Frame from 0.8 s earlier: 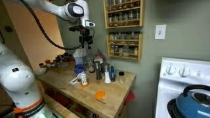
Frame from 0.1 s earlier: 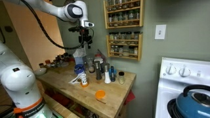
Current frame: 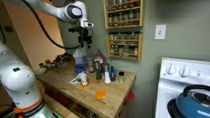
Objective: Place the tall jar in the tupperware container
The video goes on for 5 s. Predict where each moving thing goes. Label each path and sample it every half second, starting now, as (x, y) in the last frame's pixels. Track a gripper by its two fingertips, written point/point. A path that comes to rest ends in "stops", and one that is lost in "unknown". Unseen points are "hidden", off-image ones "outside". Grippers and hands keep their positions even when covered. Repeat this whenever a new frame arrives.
tall clear glass jar: (91, 65) (91, 65) (91, 65) (91, 65) (91, 65) (91, 65) (91, 65) (91, 65) (88, 61) (81, 53) (70, 50)
gripper: (89, 48)/(83, 48) (88, 49)/(82, 49) (89, 49)/(83, 49) (90, 53)/(85, 52) (91, 54)/(86, 53) (92, 58)/(87, 56) (92, 59)/(87, 58) (92, 60)/(87, 59) (91, 57)/(86, 56) (82, 48)/(76, 47) (71, 45)/(64, 45)

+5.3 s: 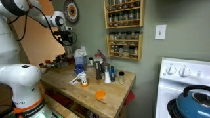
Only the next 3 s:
tall clear glass jar: (68, 51) (64, 52) (63, 53) (62, 54) (62, 54) (62, 56) (62, 56)
gripper: (71, 46)/(64, 46) (67, 47)/(60, 47) (65, 48)/(58, 49) (66, 51)/(59, 52) stops

